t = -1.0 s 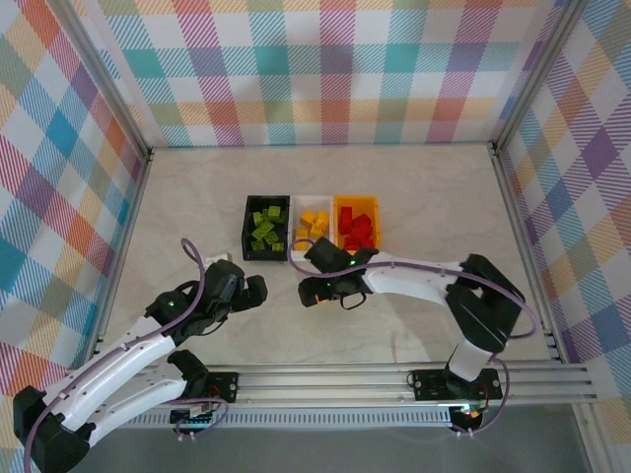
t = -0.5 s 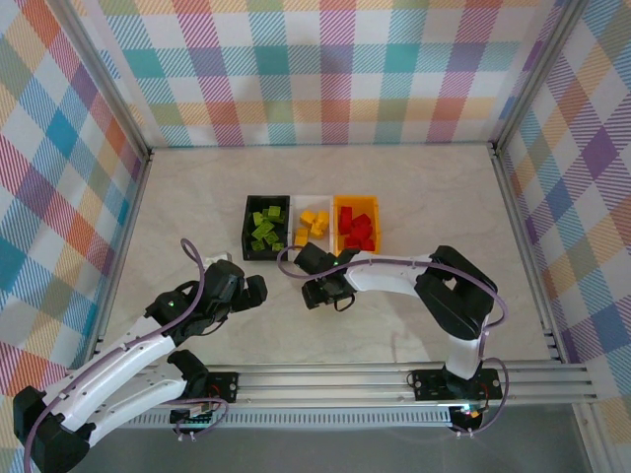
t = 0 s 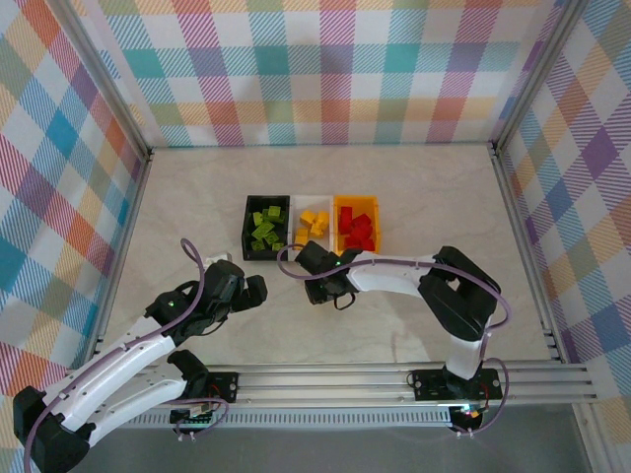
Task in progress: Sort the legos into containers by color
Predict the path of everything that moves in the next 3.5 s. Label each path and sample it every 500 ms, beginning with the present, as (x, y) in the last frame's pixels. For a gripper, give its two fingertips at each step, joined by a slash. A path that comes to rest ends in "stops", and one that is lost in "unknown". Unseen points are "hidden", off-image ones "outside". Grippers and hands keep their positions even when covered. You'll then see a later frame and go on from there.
robot's left gripper: (223, 294)/(258, 285) (223, 294)/(258, 285) (218, 280)/(254, 270) (200, 239)/(235, 223) (178, 241)/(211, 231) (194, 246)/(227, 240) (194, 239)/(227, 233) (194, 239)/(227, 233)
robot's right gripper: (315, 294)/(326, 290) (303, 256)/(314, 253) (300, 223)/(329, 219) (347, 236)/(384, 233) (383, 233)/(419, 239) (402, 224)/(438, 232) (435, 234)/(471, 241) (422, 232)/(455, 235)

